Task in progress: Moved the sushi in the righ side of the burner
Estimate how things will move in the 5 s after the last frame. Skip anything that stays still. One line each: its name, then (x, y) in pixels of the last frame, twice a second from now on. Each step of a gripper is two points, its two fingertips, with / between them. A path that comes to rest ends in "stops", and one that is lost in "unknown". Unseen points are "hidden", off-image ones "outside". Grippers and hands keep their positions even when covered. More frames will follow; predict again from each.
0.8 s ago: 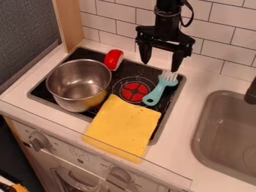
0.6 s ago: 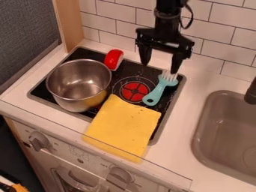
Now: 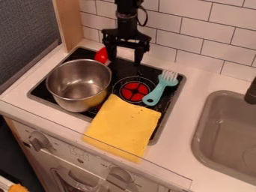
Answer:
red and white toy sushi: (104, 56) (101, 54) (101, 54) (101, 54) (102, 53) (106, 55) (101, 41) (73, 40) (48, 54) (52, 63) (57, 65)
black robot gripper: (112, 61)/(137, 66) (110, 61)/(133, 65) (105, 52)/(129, 55) (99, 47)/(123, 50) (94, 48)/(116, 53) (98, 59)/(116, 63) (92, 45)/(110, 50) (64, 43)/(83, 48) (41, 55)/(59, 60) (44, 65)/(62, 67) (50, 57)/(70, 60)

